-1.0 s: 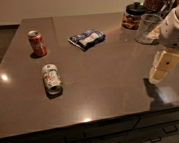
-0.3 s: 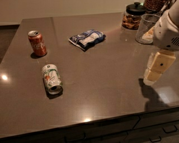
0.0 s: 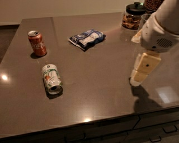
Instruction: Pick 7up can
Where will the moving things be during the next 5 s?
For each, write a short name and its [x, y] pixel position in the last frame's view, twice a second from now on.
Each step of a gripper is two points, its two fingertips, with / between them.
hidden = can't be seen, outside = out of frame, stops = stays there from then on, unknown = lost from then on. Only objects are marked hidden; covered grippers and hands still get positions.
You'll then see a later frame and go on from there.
white and green 7up can: [52, 79] [52, 79] [52, 79] [52, 79] [52, 79] [52, 79] [52, 79] [52, 79] [52, 79] [53, 76] [55, 68]
robot gripper: [134, 84]/[132, 40] [112, 83]/[116, 43] [88, 83]/[101, 46] [69, 86]/[89, 51] [54, 90]/[82, 56] [39, 93]/[75, 62] [32, 93]/[69, 63] [31, 92]/[66, 65] [35, 88]/[63, 67] [44, 82]/[59, 69] [47, 73]/[60, 61]

